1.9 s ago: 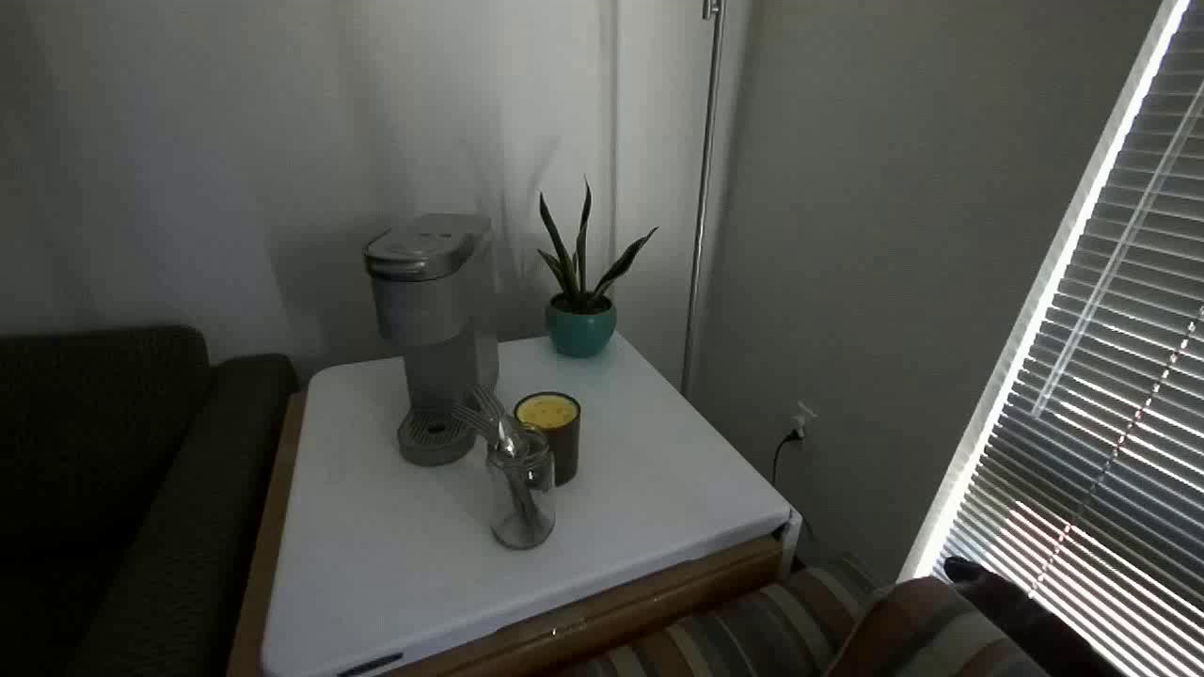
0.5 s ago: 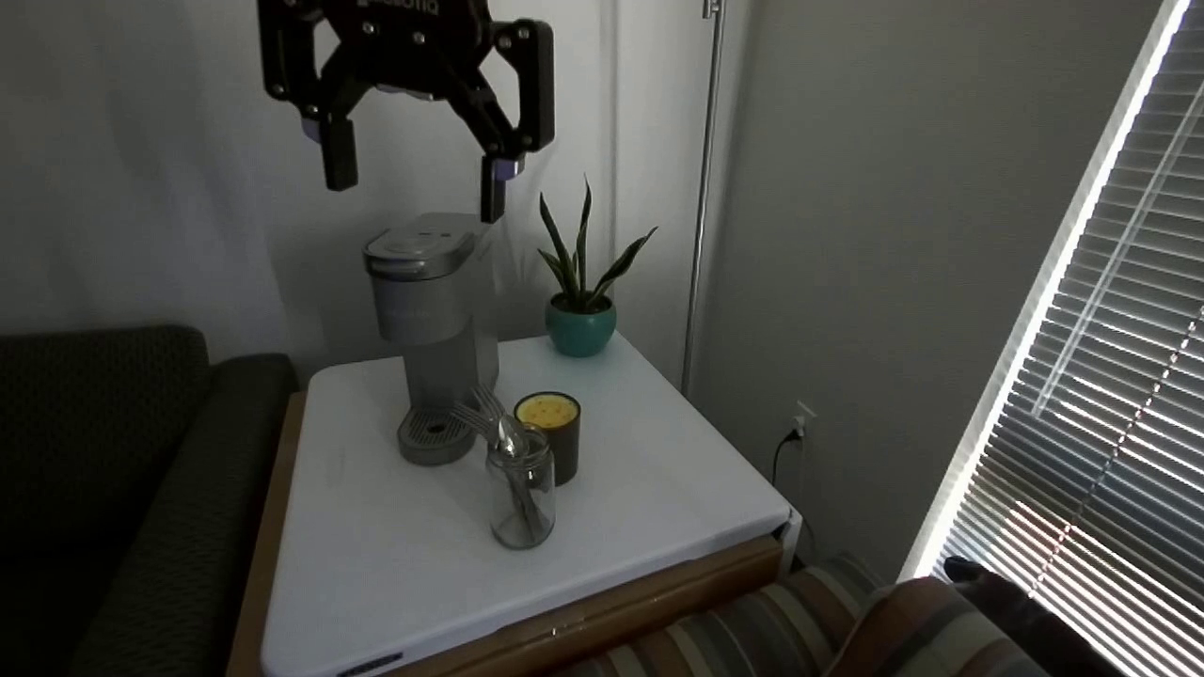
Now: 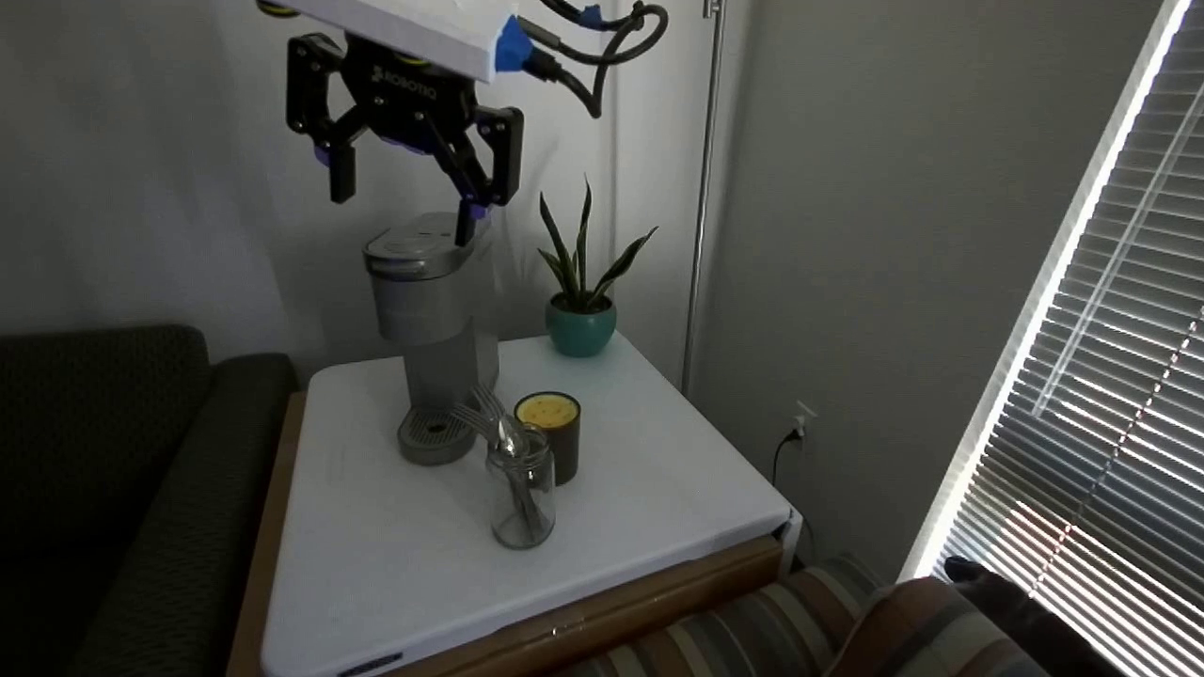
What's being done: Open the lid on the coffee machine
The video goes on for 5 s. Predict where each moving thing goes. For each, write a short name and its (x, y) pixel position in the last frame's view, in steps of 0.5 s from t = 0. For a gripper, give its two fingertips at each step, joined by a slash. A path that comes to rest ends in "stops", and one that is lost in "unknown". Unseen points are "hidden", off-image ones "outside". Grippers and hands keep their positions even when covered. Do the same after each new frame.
gripper: (467, 241)/(354, 205) (476, 244)/(369, 209) (499, 240)/(428, 201) (491, 289)/(457, 241) (473, 308)/(443, 263) (426, 346)/(406, 299) (430, 348)/(417, 307) (437, 326)/(433, 312) (425, 296)/(425, 295) (426, 295)/(427, 294) (430, 276)/(430, 275)

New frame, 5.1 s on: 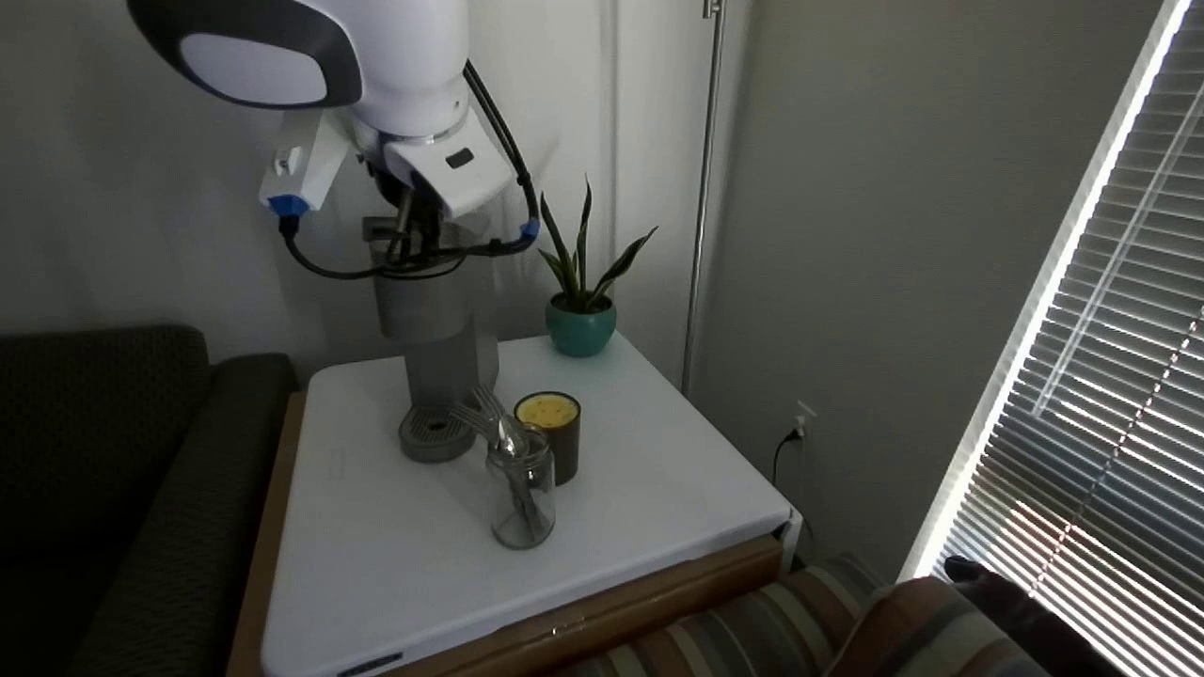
gripper: (431, 263)/(431, 262) (432, 241)/(432, 240) (427, 239)/(427, 239) (425, 216)/(425, 216) (439, 197)/(439, 196) (451, 239)/(451, 238) (396, 246)/(396, 245) (381, 258)/(381, 257) (400, 254)/(400, 253) (404, 244)/(404, 244) (407, 240)/(407, 239)

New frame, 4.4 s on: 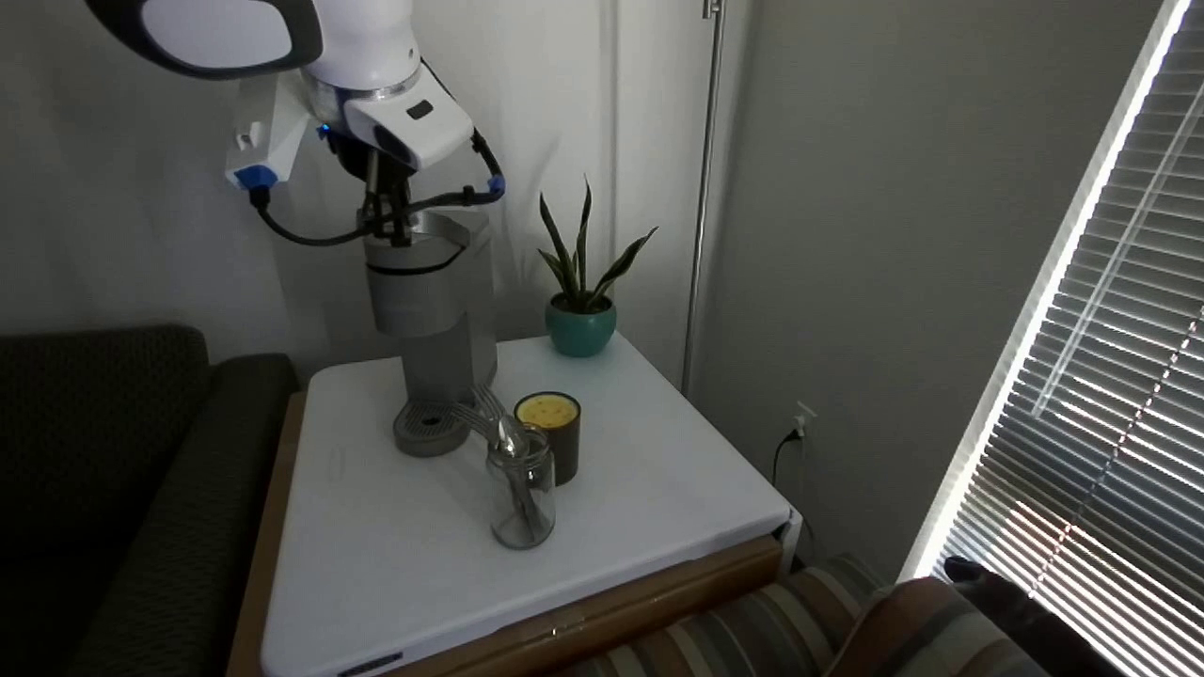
grey coffee machine lid: (414, 241) (418, 235) (422, 230) (422, 218) (421, 207) stops
gripper: (404, 246)/(404, 245) (406, 240)/(406, 240) (416, 231)/(416, 231) (424, 206)/(424, 205) (426, 183)/(426, 183) (427, 169)/(426, 168) (427, 167)/(427, 166) (442, 164)/(442, 164) (455, 144)/(455, 143) (436, 153)/(436, 152) (433, 168)/(425, 153)

